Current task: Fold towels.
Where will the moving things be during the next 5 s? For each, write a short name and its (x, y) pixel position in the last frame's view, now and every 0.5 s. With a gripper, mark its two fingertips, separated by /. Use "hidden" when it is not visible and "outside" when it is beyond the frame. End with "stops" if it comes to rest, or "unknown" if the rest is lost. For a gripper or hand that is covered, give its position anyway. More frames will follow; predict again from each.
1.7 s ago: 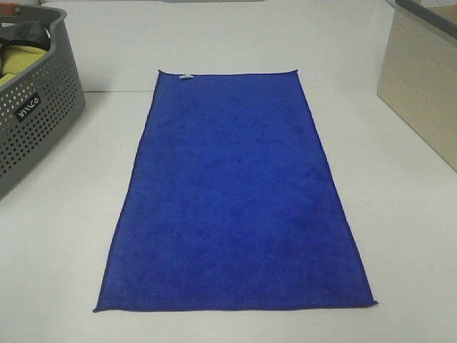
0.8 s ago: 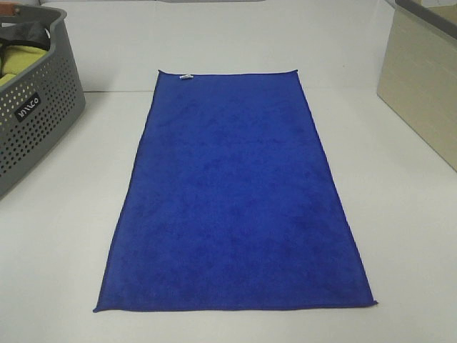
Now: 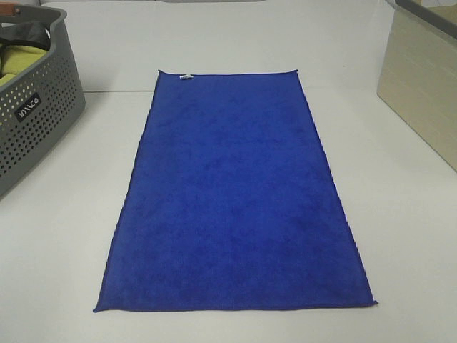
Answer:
left gripper: outside outside outside outside outside outside (34, 202)/(3, 221) (83, 238)/(57, 255) (110, 258)/(78, 274) (119, 269)/(99, 280) (126, 279)/(120, 284)
right gripper: outside outside outside outside outside outside (416, 185)/(454, 199) (358, 233)/(402, 246) (347, 258)/(388, 273) (338, 269)/(363, 279) (330, 279)/(336, 283)

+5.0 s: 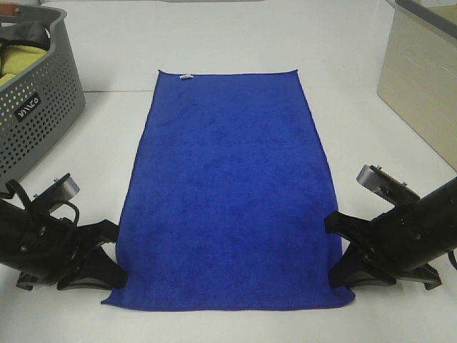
blue towel: (230, 199) (230, 208) (229, 218) (229, 214) (227, 183) (225, 152) (225, 142) stops
left gripper: (126, 279)/(120, 284) (115, 282)/(110, 288) (104, 285)/(100, 292) (102, 262)/(98, 269) (117, 187)/(113, 192) (132, 111)/(128, 115) (146, 88)/(136, 93) (159, 93)/(140, 99) (172, 97)/(144, 104) (164, 120)/(130, 131) (153, 146)/(115, 158)
right gripper: (330, 279)/(336, 283) (345, 280)/(350, 285) (359, 281)/(364, 288) (361, 257)/(365, 263) (335, 179)/(340, 184) (309, 102)/(314, 105) (296, 83)/(308, 87) (288, 92)/(312, 101) (281, 101)/(315, 114) (288, 103)/(326, 117) (296, 119)/(336, 134)

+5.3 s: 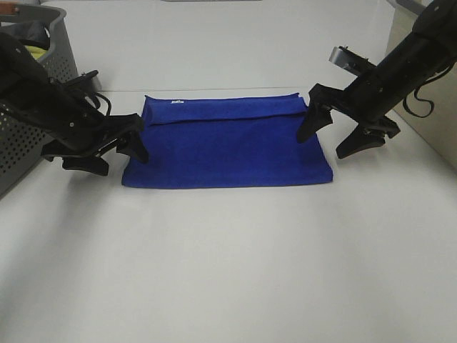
blue towel: (227, 144) (227, 144) (228, 144) (230, 159) (233, 186) (233, 196) (230, 167) stops
left gripper: (146, 159)/(108, 171) (153, 157)/(117, 173) (155, 166)/(144, 172) (155, 183)/(151, 186) (149, 205)/(145, 209) (139, 204)/(135, 209) (151, 146)/(147, 149) (151, 149)/(146, 152) (158, 143)/(143, 151) (168, 146)/(128, 159) (148, 145)/(105, 158)
right gripper: (298, 139)/(338, 154) (298, 142)/(338, 154) (303, 154)/(316, 158) (315, 172)/(320, 173) (331, 192)/(336, 194) (339, 198)/(344, 200) (326, 139)/(332, 141) (318, 144)/(323, 146) (313, 149)/(330, 152) (301, 137)/(342, 153) (306, 137)/(349, 152)

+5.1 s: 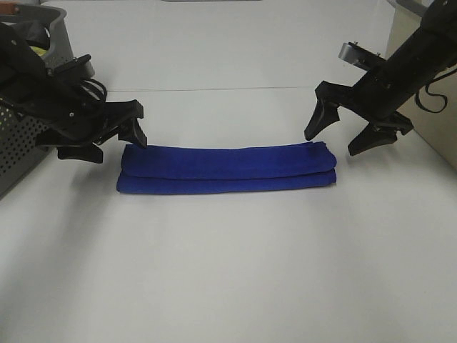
blue towel: (227, 169) (227, 169) (227, 169) (216, 170) (170, 167) (201, 171) (220, 174) stops
left gripper: (145, 145)/(102, 158) (156, 157)/(115, 171) (160, 158)/(129, 171) (140, 164)/(134, 166) (99, 131)/(91, 131) (187, 145)/(169, 144) (257, 136)/(229, 146) (253, 68)/(218, 92) (222, 33)/(186, 56) (204, 29)/(168, 51) (198, 38)/(162, 57)
right gripper: (306, 137)/(350, 152) (306, 136)/(350, 150) (306, 135)/(350, 149) (306, 135)/(350, 150) (306, 137)/(350, 152) (306, 142)/(349, 158) (304, 140)/(348, 157) (280, 117)/(320, 141) (241, 121)/(278, 149) (207, 145)/(242, 172) (226, 148)/(258, 173)

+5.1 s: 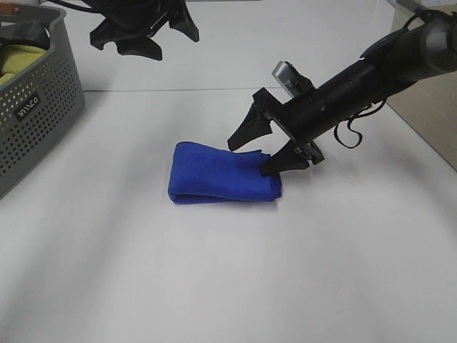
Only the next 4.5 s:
left gripper: (198, 39)/(161, 58) (155, 27)/(111, 33) (73, 20)/(22, 16) outside outside outside outside outside outside outside
right gripper: (230, 147)/(261, 172) (255, 122)/(293, 144) (319, 65)/(372, 80) outside outside outside outside outside outside outside

